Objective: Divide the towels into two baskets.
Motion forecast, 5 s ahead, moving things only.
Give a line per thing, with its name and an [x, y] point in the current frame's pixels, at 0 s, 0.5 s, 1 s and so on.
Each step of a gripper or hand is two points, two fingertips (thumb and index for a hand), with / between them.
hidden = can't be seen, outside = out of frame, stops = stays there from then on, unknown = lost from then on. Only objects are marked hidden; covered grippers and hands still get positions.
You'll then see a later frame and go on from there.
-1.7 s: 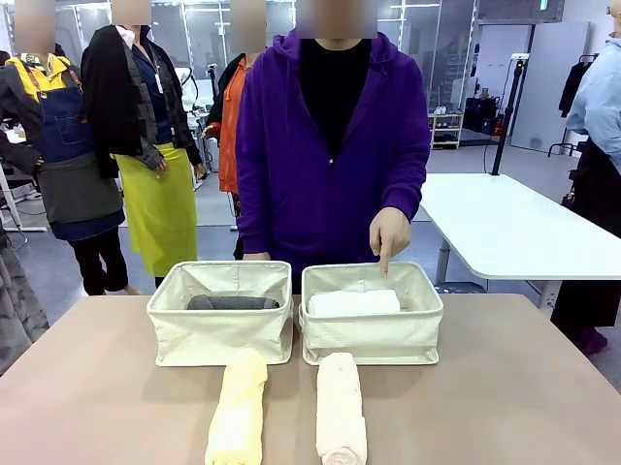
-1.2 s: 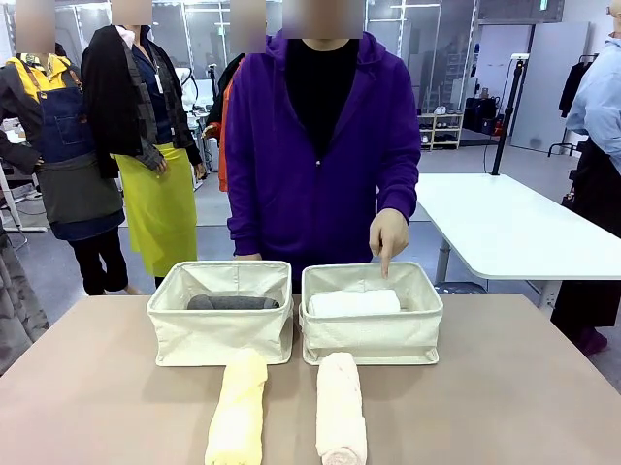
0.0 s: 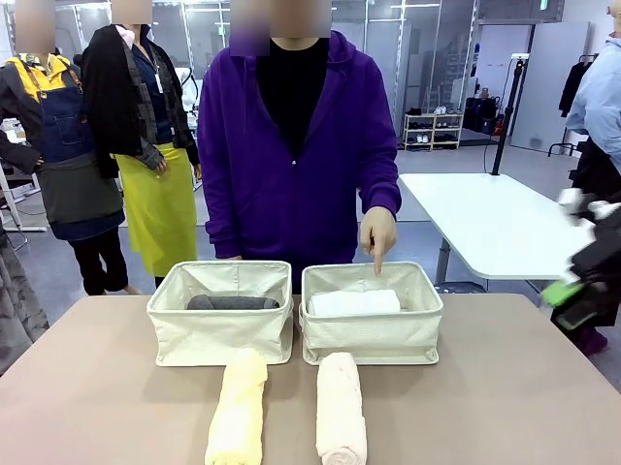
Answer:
rolled pale pink towel: [341, 411] [341, 411] [341, 411] [341, 411] [341, 411] [341, 411] [341, 411] [337, 413] [345, 401] [374, 355] [371, 328]
robot's right gripper: [555, 325]/[537, 305] [445, 355]/[409, 350] [406, 359]/[364, 357] [412, 358]/[370, 354] [400, 371]/[355, 360] [381, 392]/[333, 382] [361, 410]/[313, 403] [345, 422]/[317, 419] [345, 415]/[324, 415] [366, 357]/[348, 367] [364, 335]/[351, 348]

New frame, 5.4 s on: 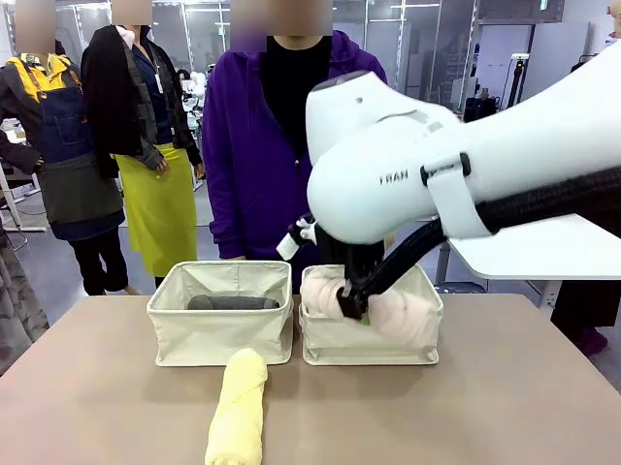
rolled pale pink towel: [369, 307] [380, 259] [375, 271] [371, 281] [368, 292] [367, 304] hidden hidden hidden hidden hidden
hand on the right: [368, 253]/[377, 274] [363, 248]/[371, 270] [352, 266]/[361, 280] outside outside outside outside outside outside [357, 275]/[366, 288] [356, 275]/[365, 288]
robot's right gripper: [370, 312]/[362, 326] [380, 261]/[385, 272] [374, 271]/[378, 282] [373, 280]/[377, 290] [366, 287]/[372, 305] [365, 282]/[372, 305] [365, 280]/[372, 304] [365, 280]/[372, 304] [365, 279]/[372, 303] [383, 256]/[382, 277] [457, 291]/[450, 288]

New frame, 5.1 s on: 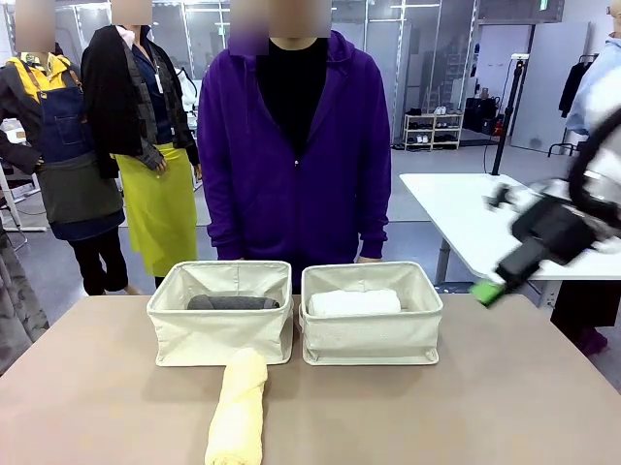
hand on the right: [356, 275]/[365, 288] [356, 275]/[365, 288] [358, 275]/[367, 288] [365, 259]/[373, 274] [382, 247]/[391, 265] [377, 252]/[387, 277] [370, 248]/[380, 273] [362, 245]/[373, 269] [356, 242]/[368, 266] stops
hand on the left: [245, 277]/[238, 291] [244, 277]/[237, 291] [245, 277]/[238, 291] [253, 276]/[245, 289] [270, 274]/[262, 288] [274, 272]/[266, 286] [264, 273]/[256, 286] [254, 273]/[246, 286] [246, 273]/[238, 287] stops
robot's left gripper: outside outside outside outside outside outside outside [67, 339]/[60, 358] [168, 342]/[146, 361] [177, 344]/[156, 362] [190, 347]/[165, 363]
robot's right gripper: [482, 305]/[477, 297] outside outside stops

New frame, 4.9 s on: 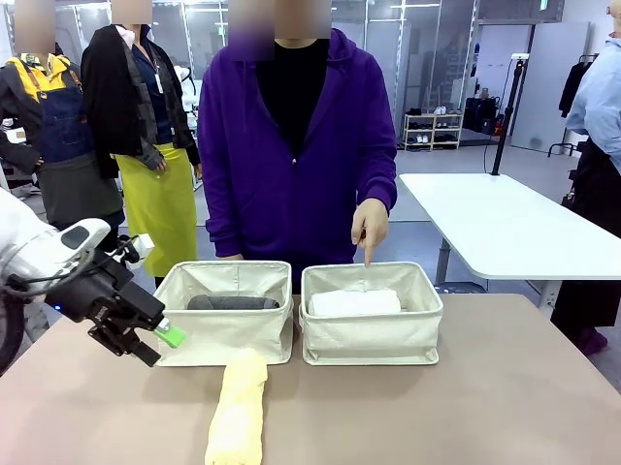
rolled yellow towel: [238, 411] [238, 411] [238, 411] [238, 411] [238, 411] [240, 411] [242, 408] [235, 375] [236, 365] [261, 338] [337, 277]
robot's left gripper: [180, 345]/[159, 362] [225, 364]/[190, 378] [242, 384]/[202, 394] [255, 391]/[212, 401] [261, 403]/[218, 413] [255, 415]/[234, 420] [256, 408]/[236, 412] [249, 375]/[228, 373] [249, 372]/[228, 370] [274, 331]/[258, 320] [338, 281]/[334, 267]

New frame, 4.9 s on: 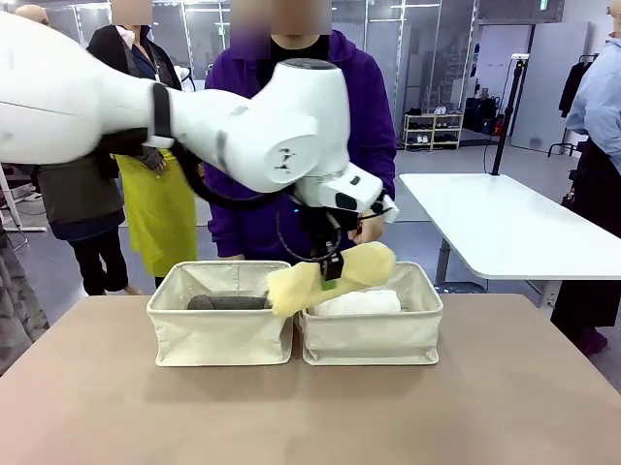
rolled yellow towel: [331, 279] [364, 268] [367, 276] [368, 289] [368, 296] stops
hand on the right: [350, 242]/[361, 267] [341, 249]/[349, 269] outside outside outside outside outside [341, 275]/[348, 288] stops
robot's left gripper: [328, 284]/[322, 271] [357, 273]/[355, 258] [361, 280]/[359, 265] [366, 293]/[364, 257] [367, 293]/[365, 256] [367, 293]/[365, 256] [367, 294]/[365, 257] [370, 289]/[366, 252] [369, 259]/[345, 234] [361, 254]/[333, 232] [361, 254]/[333, 232]

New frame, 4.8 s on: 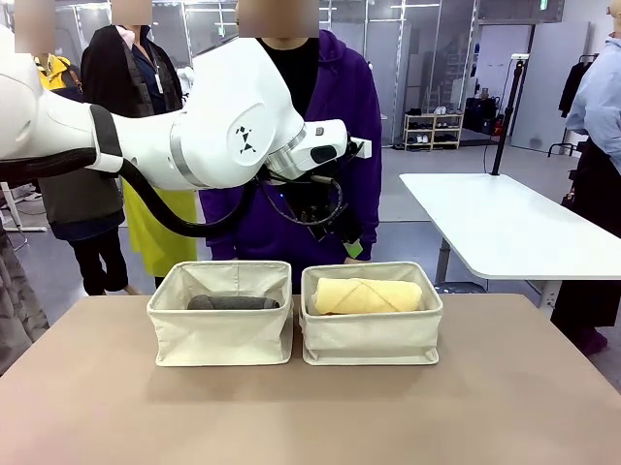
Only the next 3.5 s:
robot's left gripper: [361, 254]/[333, 232] [356, 251]/[324, 235] [346, 242]/[312, 234] [270, 227]/[236, 239] [87, 224]/[77, 265] outside outside outside

